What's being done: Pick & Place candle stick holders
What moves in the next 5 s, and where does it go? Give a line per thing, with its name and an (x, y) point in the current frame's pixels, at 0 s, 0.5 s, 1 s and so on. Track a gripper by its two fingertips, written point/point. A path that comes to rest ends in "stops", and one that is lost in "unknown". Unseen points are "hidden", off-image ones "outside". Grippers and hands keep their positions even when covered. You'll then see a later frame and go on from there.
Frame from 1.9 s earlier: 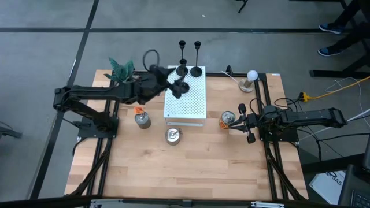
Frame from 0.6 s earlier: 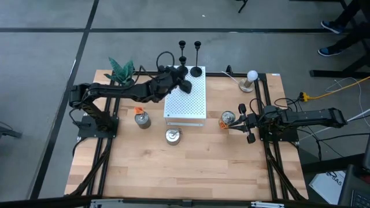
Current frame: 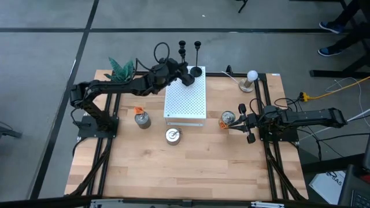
robot's left gripper: (187, 63)/(187, 63) (189, 64)/(189, 65) (188, 64)/(189, 65) (187, 64)/(191, 66) (185, 63)/(192, 68) (181, 63)/(189, 68) (184, 69)/(192, 75) (186, 72)/(193, 78) (189, 79)/(195, 87) (187, 76)/(193, 84) (187, 76)/(193, 84)

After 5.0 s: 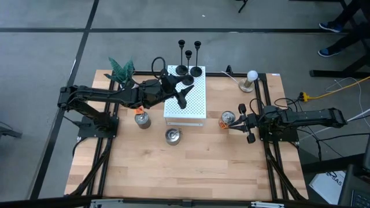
robot's left gripper: (187, 76)/(193, 84) (190, 80)/(195, 88) (191, 82)/(196, 91) (191, 82)/(196, 91) (194, 94)/(196, 103) (189, 110)/(189, 119) (181, 113)/(181, 124) (176, 125)/(181, 137) (176, 125)/(182, 137) (176, 126)/(180, 139) (174, 127)/(177, 140)

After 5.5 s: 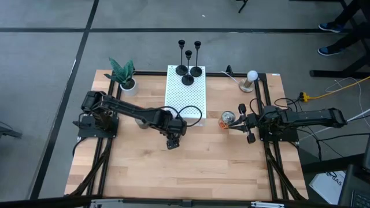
silver cylindrical candle holder: (173, 136) (173, 136) (173, 136) (173, 136) (173, 136) (173, 137) (174, 139) (174, 142) (174, 145) stops
robot's left gripper: (172, 127)/(176, 139) (172, 130)/(176, 142) (173, 131)/(177, 143) (174, 131)/(178, 143) (176, 132)/(179, 144) (177, 133)/(181, 145) (177, 133)/(181, 147) (176, 133)/(177, 148) (176, 135)/(177, 150) (176, 138)/(177, 153) (178, 139)/(180, 154)

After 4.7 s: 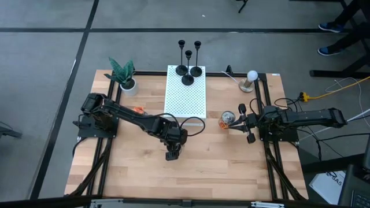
silver cylindrical candle holder: (175, 146) (175, 146) (174, 147) (172, 149) (172, 149) (173, 149) (180, 147) (191, 136) (193, 113) (181, 94) (178, 90)
robot's left gripper: (178, 138)/(178, 153) (179, 139)/(180, 154) (179, 139)/(180, 154) (172, 140)/(172, 156) (172, 140)/(172, 155) (171, 142)/(172, 155) (176, 141)/(178, 154) (187, 130)/(190, 143) (189, 104)/(194, 116) (174, 90)/(181, 101) (171, 84)/(179, 95)

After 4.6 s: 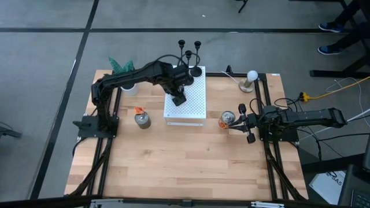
robot's left gripper: (173, 88)/(180, 99) (171, 84)/(179, 95) (171, 84)/(179, 95) (171, 84)/(180, 95) (170, 83)/(179, 94) (165, 80)/(174, 92) (155, 84)/(163, 98) (148, 95)/(155, 109) (141, 107)/(149, 120) (135, 114)/(149, 121) (131, 119)/(146, 121)

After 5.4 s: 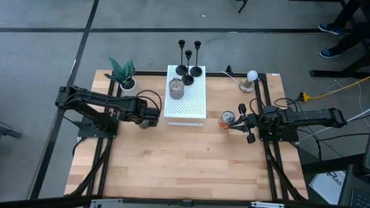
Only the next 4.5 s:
gray candle holder with orange ornament: (142, 119) (142, 119) (142, 119) (143, 119) (144, 119) (147, 124) (156, 130) (165, 130) (179, 125) (190, 117)
robot's left gripper: (135, 119)/(150, 122) (135, 114)/(150, 117) (135, 116)/(149, 119) (138, 118)/(152, 120) (139, 118)/(151, 121) (141, 123)/(153, 125) (149, 128)/(161, 131) (159, 127)/(170, 130) (171, 121)/(182, 126) (185, 113)/(195, 121)

